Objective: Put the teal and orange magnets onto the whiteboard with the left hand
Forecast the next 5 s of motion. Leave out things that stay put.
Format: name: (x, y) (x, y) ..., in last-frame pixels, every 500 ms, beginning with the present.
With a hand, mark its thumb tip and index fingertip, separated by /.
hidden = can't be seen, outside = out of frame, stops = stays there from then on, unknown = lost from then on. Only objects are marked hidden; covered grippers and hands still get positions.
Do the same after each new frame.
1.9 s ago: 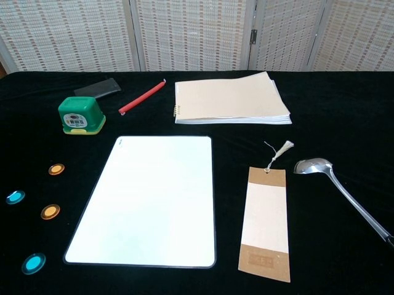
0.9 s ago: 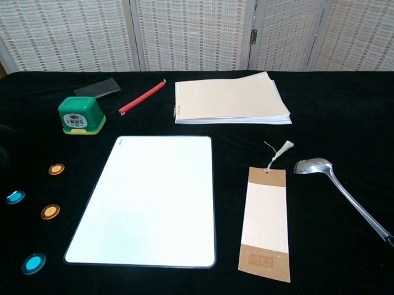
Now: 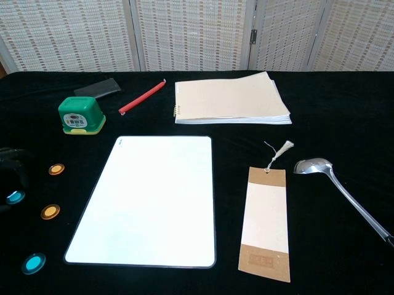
teal round magnet: (15, 197) (15, 197) (33, 185) (72, 167) (125, 167) (133, 173) stops
left robot hand: (9, 208)/(25, 186) (9, 206)/(22, 190) (26, 193)/(39, 179) (64, 175)/(78, 161) (115, 173)/(130, 157) (104, 174)/(125, 153) (52, 205)/(76, 186) (24, 247)/(51, 225) (13, 273)/(41, 251) (16, 276)/(43, 254) (20, 277)/(44, 256)

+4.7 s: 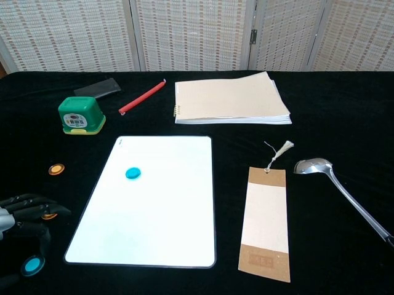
teal round magnet: (33, 265) (32, 266) (46, 232) (89, 180) (105, 174) (115, 171) stops
orange round magnet: (57, 169) (57, 169) (57, 169) (57, 169) (57, 169) (57, 169) (57, 169) (57, 169) (57, 169) (57, 170) (66, 167)
left robot hand: (18, 277)/(44, 255) (22, 277)/(44, 257) (36, 242)/(57, 224) (82, 189)/(98, 175) (99, 182)/(112, 168) (107, 176)/(122, 162) (84, 167)/(100, 152) (52, 173)/(66, 158) (50, 177)/(62, 163) (52, 177)/(63, 164) (61, 175)/(73, 161)

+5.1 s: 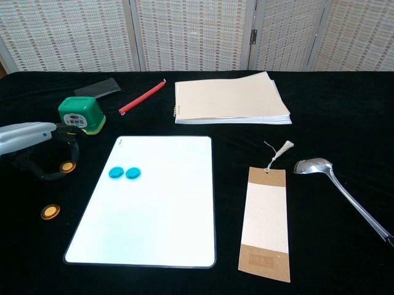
orange round magnet: (68, 167) (96, 184) (107, 193) stops
orange round magnet: (50, 212) (50, 212) (50, 212) (50, 212) (50, 212) (50, 212) (50, 212) (51, 210) (93, 186) (118, 190) (129, 193)
left robot hand: (63, 175)/(75, 160) (92, 193)/(105, 179) (98, 199)/(117, 182) (68, 200)/(91, 181) (45, 214)/(67, 194) (44, 223)/(64, 204) (44, 221)/(62, 204) (46, 219)/(60, 203) (89, 195)/(103, 181) (112, 199)/(126, 185) (124, 201)/(138, 188)

